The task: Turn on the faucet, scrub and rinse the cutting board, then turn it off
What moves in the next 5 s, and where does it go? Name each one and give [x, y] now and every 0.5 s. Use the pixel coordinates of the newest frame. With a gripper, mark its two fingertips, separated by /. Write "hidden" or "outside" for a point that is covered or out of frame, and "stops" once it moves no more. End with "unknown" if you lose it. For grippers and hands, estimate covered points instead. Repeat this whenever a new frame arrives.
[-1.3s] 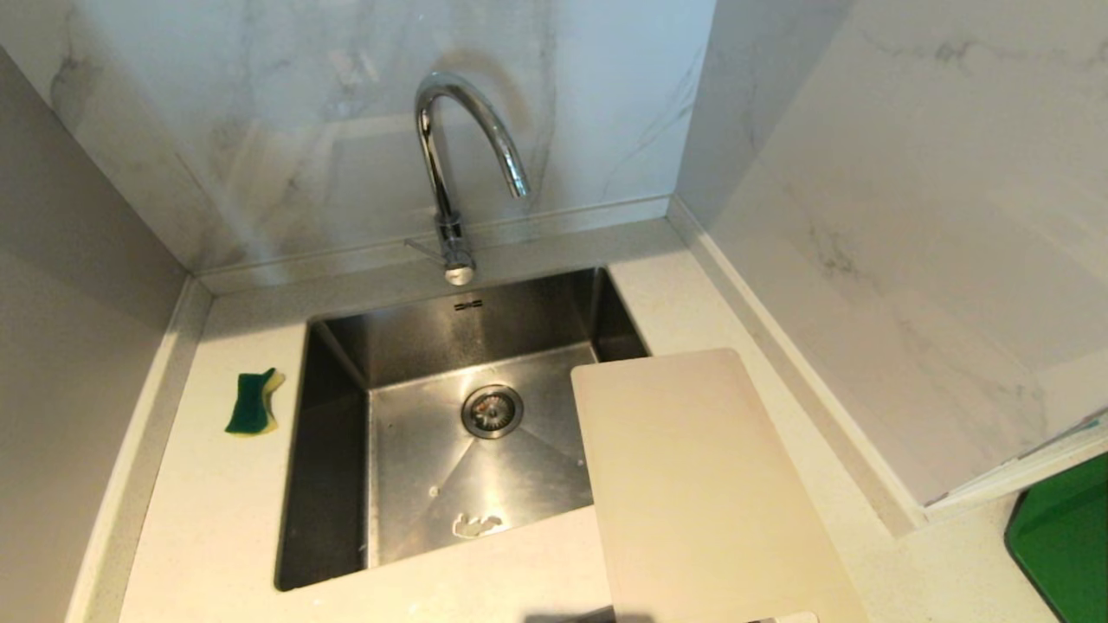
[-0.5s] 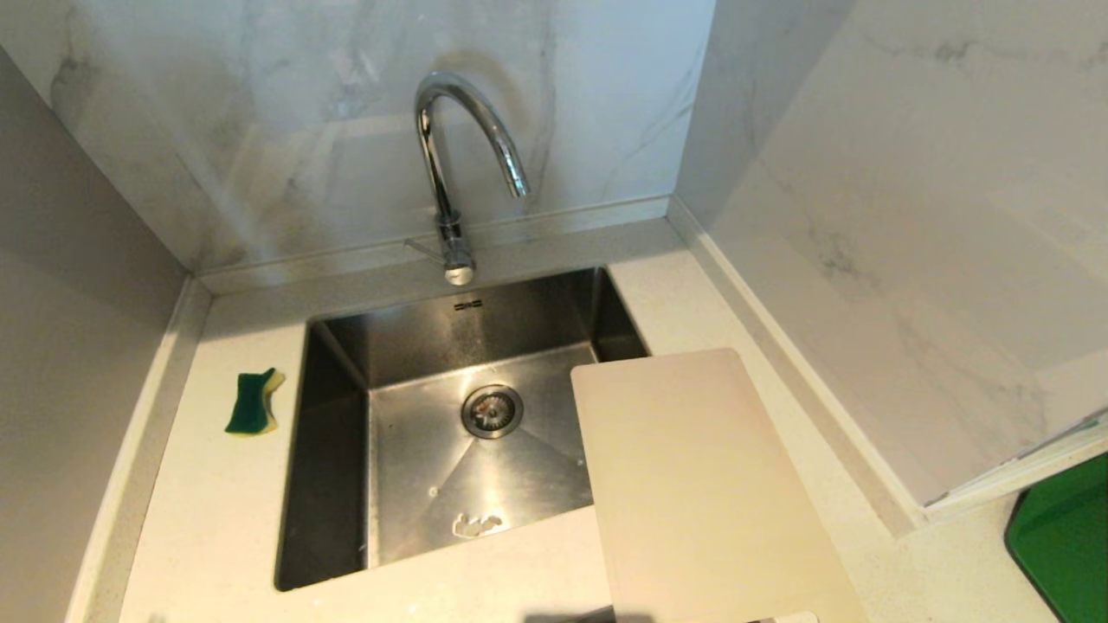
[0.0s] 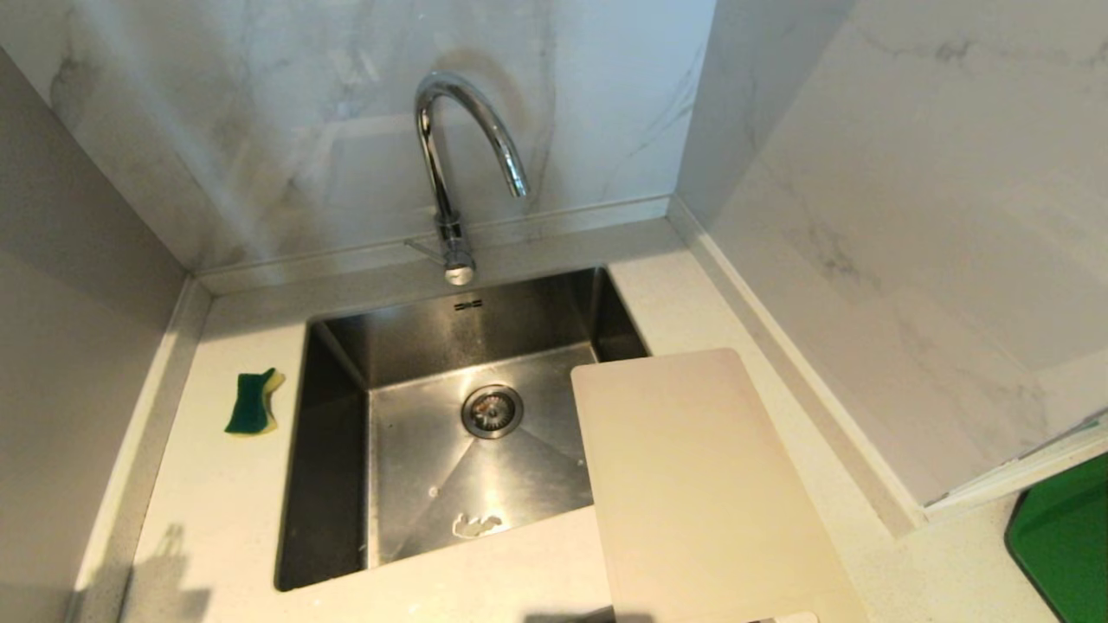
robot's left gripper: outside outside [4, 300]/[6, 300] [117, 255]/[119, 255] [202, 241]/[204, 241] [258, 225]/[260, 225] [299, 214]/[301, 214] [327, 197]/[343, 199] [306, 190]/[366, 198] [310, 192]/[386, 194] [311, 200]/[393, 189]

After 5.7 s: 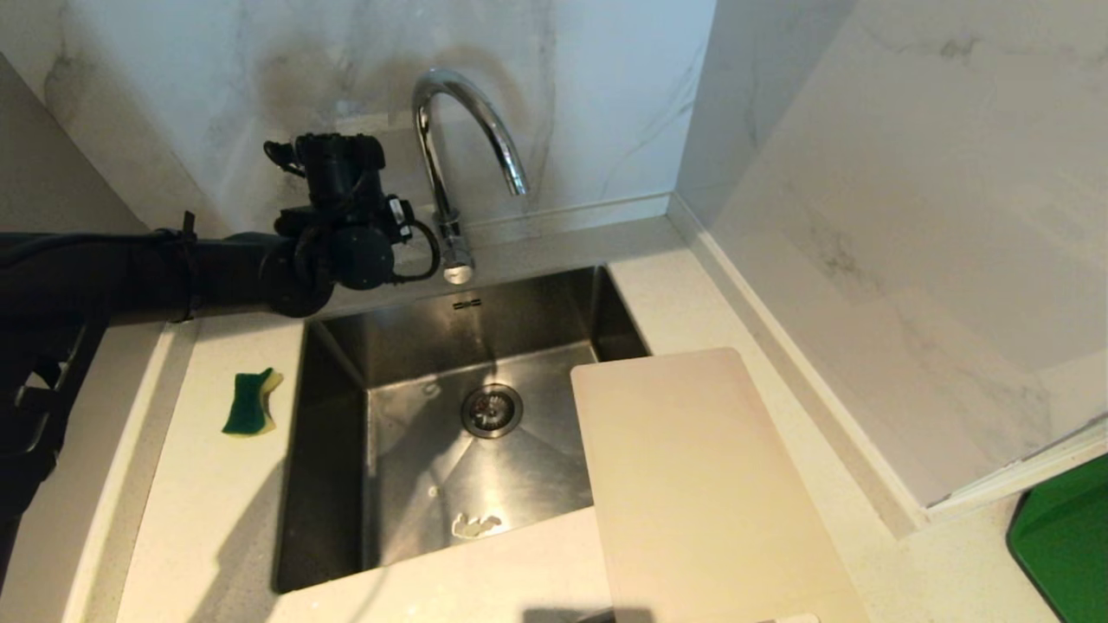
robot's left gripper: [317, 228]/[395, 205] [345, 257]/[417, 232] [358, 271]/[426, 245] [363, 279]/[429, 252] [365, 287]/[429, 259] [352, 290]/[415, 260] [345, 287]/[408, 256] [340, 269]/[404, 236] [335, 239]/[401, 202] [355, 251]/[421, 215] [357, 269]/[421, 236]

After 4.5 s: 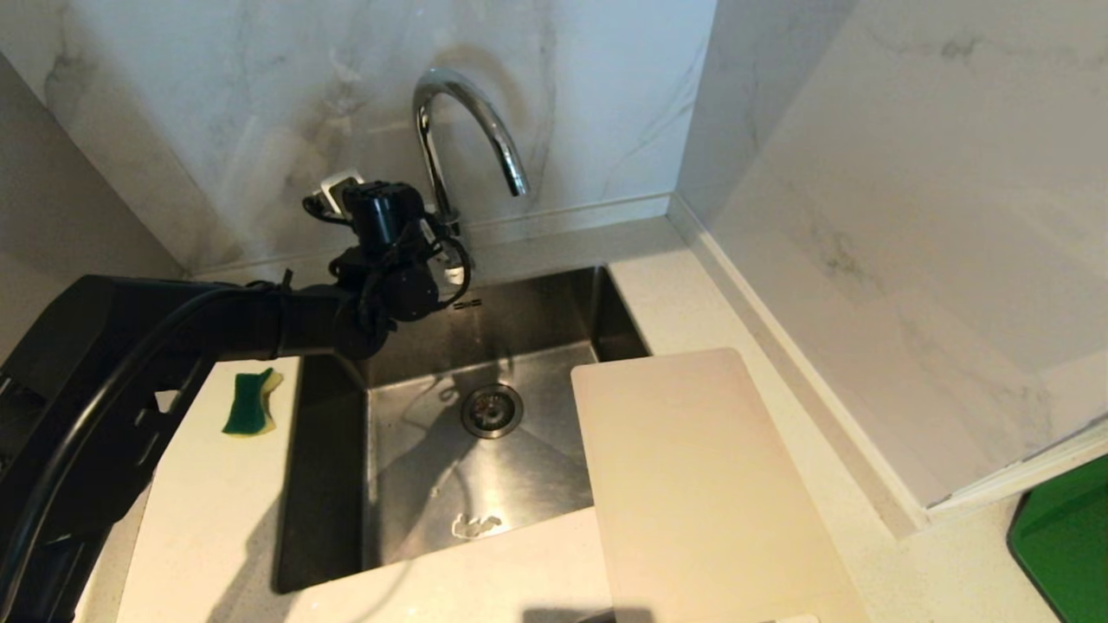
robot's left gripper: [354, 249]/[420, 213] [358, 268]/[422, 235] [351, 274]/[414, 242] [354, 280]/[419, 248] [355, 289]/[421, 258] [356, 289]/[422, 258] [351, 270]/[417, 237] [332, 239]/[403, 205] [309, 206]/[343, 190] [254, 266]/[255, 265] [242, 346]/[244, 346]

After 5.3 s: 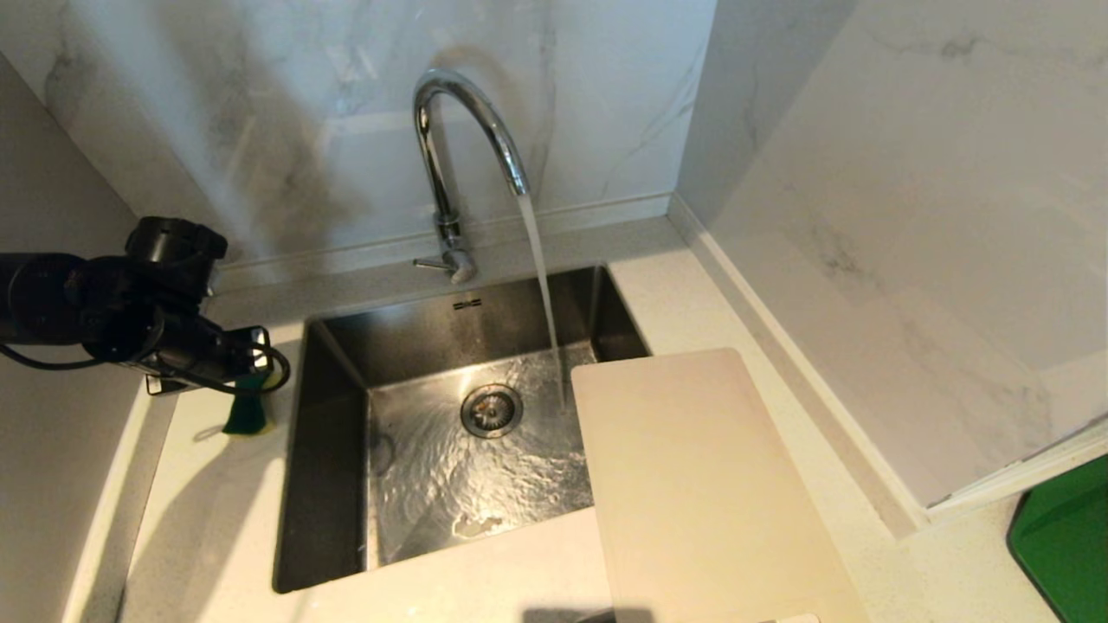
green and yellow sponge: [255, 401] [255, 401] [255, 401] [255, 401] [255, 401] [255, 401] [255, 401] [253, 401] [250, 401] [234, 403] [223, 388]
robot's left gripper: [242, 375]/[243, 375] [222, 394]/[223, 394] [227, 404]/[228, 403] [232, 405]/[234, 405] [225, 408]/[241, 404] [202, 418]/[261, 403] [192, 427]/[265, 406] [196, 427]/[273, 404] [210, 425]/[254, 412] [224, 420]/[225, 420] [220, 404]/[221, 404]

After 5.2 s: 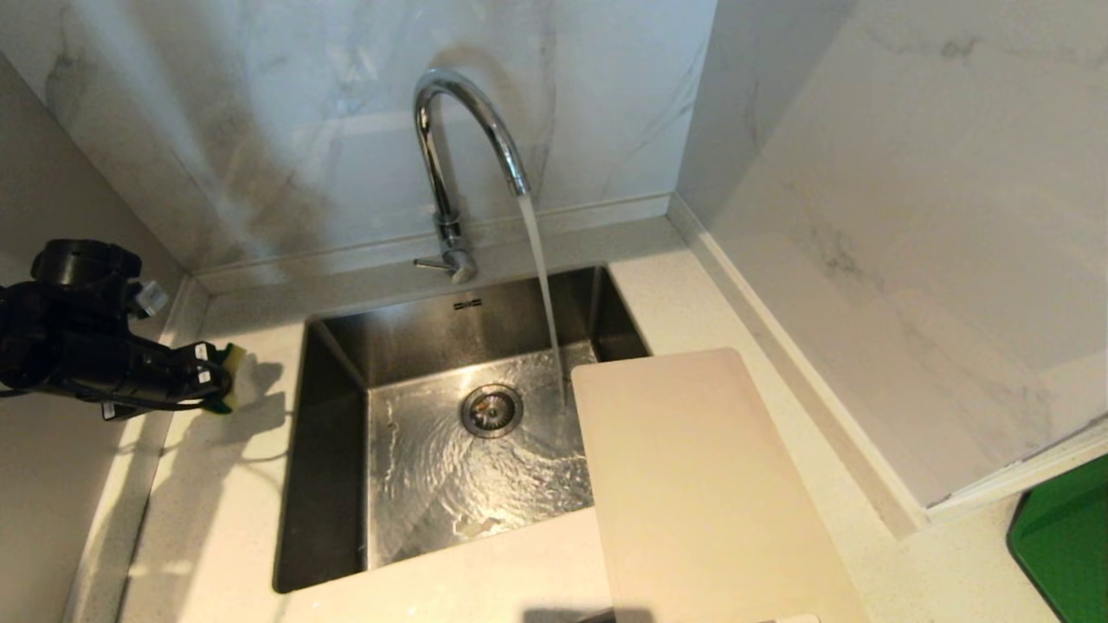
green and yellow sponge: [218, 379] [245, 355] [272, 332] [222, 324] [161, 319] [70, 351] [11, 469] [7, 600] [8, 605] hidden hidden
robot's left gripper: [214, 395]/[215, 395] [221, 373]/[222, 373] [262, 349]/[263, 349] [252, 347]/[254, 346] [156, 340]/[157, 340] [52, 358]/[54, 358] outside outside outside outside outside

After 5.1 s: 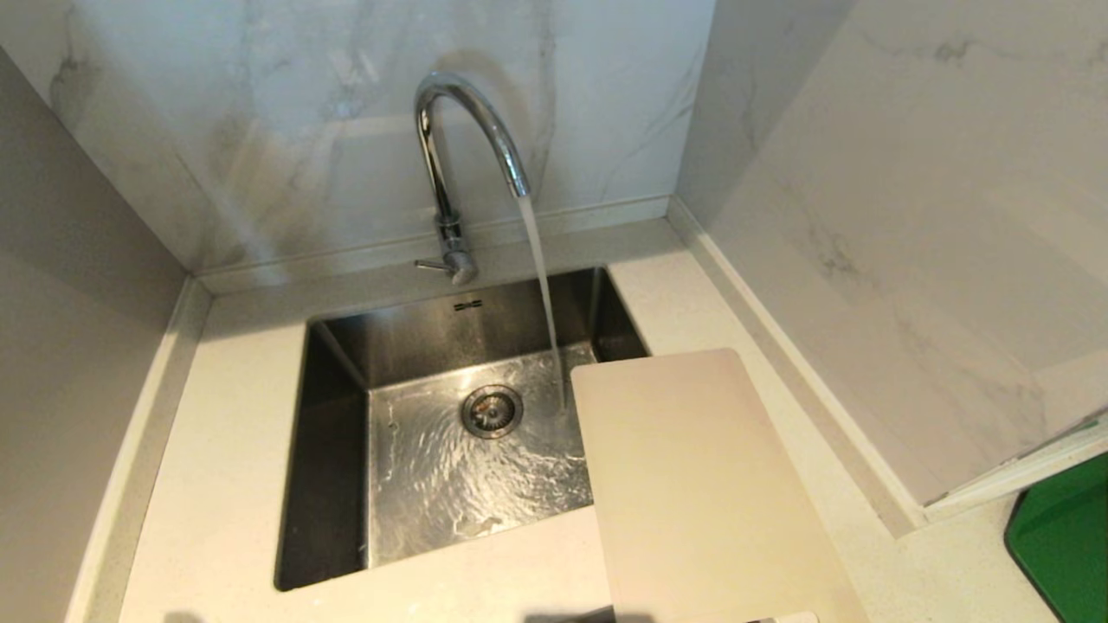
robot's right gripper: outside outside [1017, 582]/[1018, 580] outside outside outside outside outside outside outside outside

